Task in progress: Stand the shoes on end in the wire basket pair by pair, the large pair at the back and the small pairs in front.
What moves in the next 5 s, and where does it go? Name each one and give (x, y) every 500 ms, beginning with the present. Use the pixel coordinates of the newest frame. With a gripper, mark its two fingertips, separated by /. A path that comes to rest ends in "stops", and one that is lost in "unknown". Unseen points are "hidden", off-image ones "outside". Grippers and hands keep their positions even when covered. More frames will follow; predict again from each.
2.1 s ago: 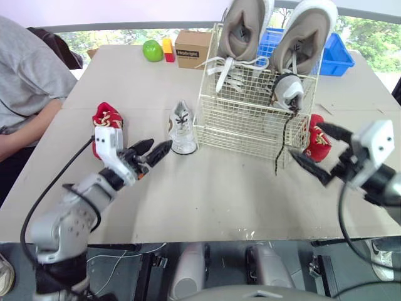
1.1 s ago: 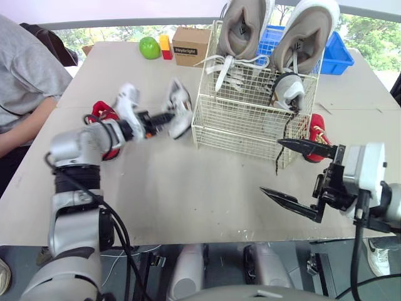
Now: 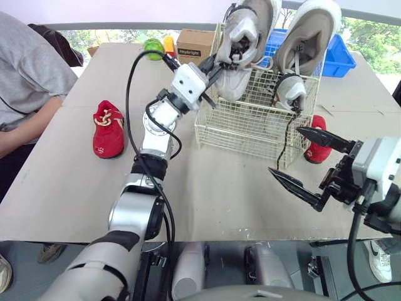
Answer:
small white shoe: (237, 55) (233, 59) (230, 64) (227, 81) (229, 87) stops
small red shoe: (315, 139) (315, 139) (315, 139) (315, 139) (315, 139) (315, 139) (314, 157) (312, 178) (310, 200) (275, 182) (241, 164)
left gripper: (219, 55)/(226, 66) (216, 61)/(222, 72) (212, 67)/(218, 78) (202, 76)/(217, 95) (193, 101)/(210, 115) (216, 137)/(228, 157) (229, 142)/(238, 164) (238, 139)/(246, 161) (246, 135)/(253, 157) (235, 137)/(242, 152) (224, 139)/(231, 147)
right gripper: (268, 167)/(296, 129) (269, 168)/(297, 129) (270, 168)/(298, 130) (271, 170)/(299, 132) (280, 165)/(309, 135) (312, 145)/(321, 137) (325, 160)/(327, 155) (332, 186)/(332, 178) (339, 211)/(336, 200) (315, 193)/(314, 169) (291, 174)/(292, 138)

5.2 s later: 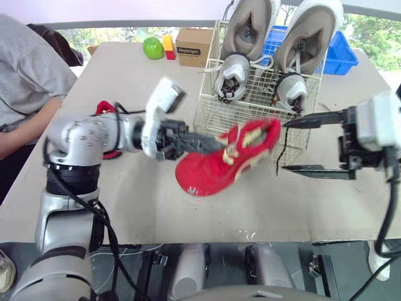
small red shoe: (227, 157) (241, 102) (242, 102) (247, 100) (237, 176) (208, 199) (211, 198) (214, 197) (228, 185) (250, 178) (252, 173)
left gripper: (219, 140)/(227, 145) (226, 96)/(232, 100) (227, 97)/(234, 101) (224, 97)/(240, 112) (222, 117)/(234, 132) (217, 156)/(226, 176) (211, 167)/(217, 182) (204, 178)/(207, 188) (220, 168)/(213, 174) (244, 157)/(239, 163) (245, 153)/(238, 159)
right gripper: (281, 167)/(283, 125) (258, 117)/(276, 102) (254, 117)/(262, 109) (261, 107)/(266, 102) (285, 107)/(291, 99) (272, 185)/(282, 161) (266, 190)/(273, 164) (259, 195)/(265, 168) (251, 187)/(254, 163) (244, 172)/(251, 157) (246, 173)/(256, 157)

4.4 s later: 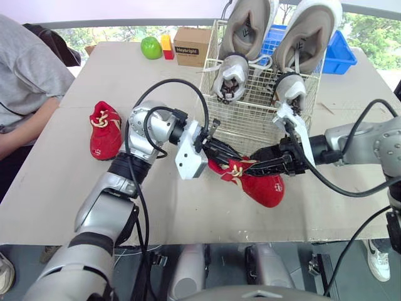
small red shoe: (249, 179) (251, 174) (253, 174) (258, 178) (263, 131) (265, 89) (267, 108) (270, 123) (271, 123) (272, 123) (275, 124)
left gripper: (244, 158)/(239, 164) (245, 154)/(238, 160) (246, 154)/(239, 160) (235, 129)/(229, 155) (215, 124)/(215, 151) (203, 138)/(208, 154) (201, 141)/(208, 157) (198, 138)/(208, 151) (192, 140)/(203, 153) (187, 142)/(198, 155) (175, 143)/(186, 154)
right gripper: (244, 172)/(249, 157) (246, 173)/(255, 157) (248, 170)/(257, 157) (255, 173)/(263, 162) (265, 140)/(278, 125) (270, 108)/(288, 91) (270, 122)/(286, 105) (271, 140)/(293, 113) (275, 143)/(298, 115) (279, 146)/(302, 116) (279, 153)/(302, 120)

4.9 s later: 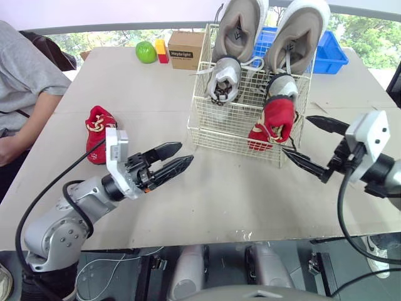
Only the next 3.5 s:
small red shoe: (273, 124) (280, 125) (287, 127) stops
small red shoe: (106, 132) (105, 132) (104, 133) (128, 108) (169, 66) (210, 61) (230, 99) (225, 111)
left gripper: (182, 144)/(194, 156) (146, 137)/(154, 145) (110, 130)/(114, 135) (118, 104)/(122, 107) (156, 65)/(161, 69) (193, 61)/(198, 66) (210, 100)/(216, 105) (206, 112)/(212, 117)
right gripper: (282, 149)/(306, 117) (268, 168)/(286, 130) (255, 188)/(267, 143) (253, 191)/(266, 145) (260, 183)/(278, 140) (273, 177)/(295, 137) (286, 178)/(312, 143) (288, 184)/(313, 150)

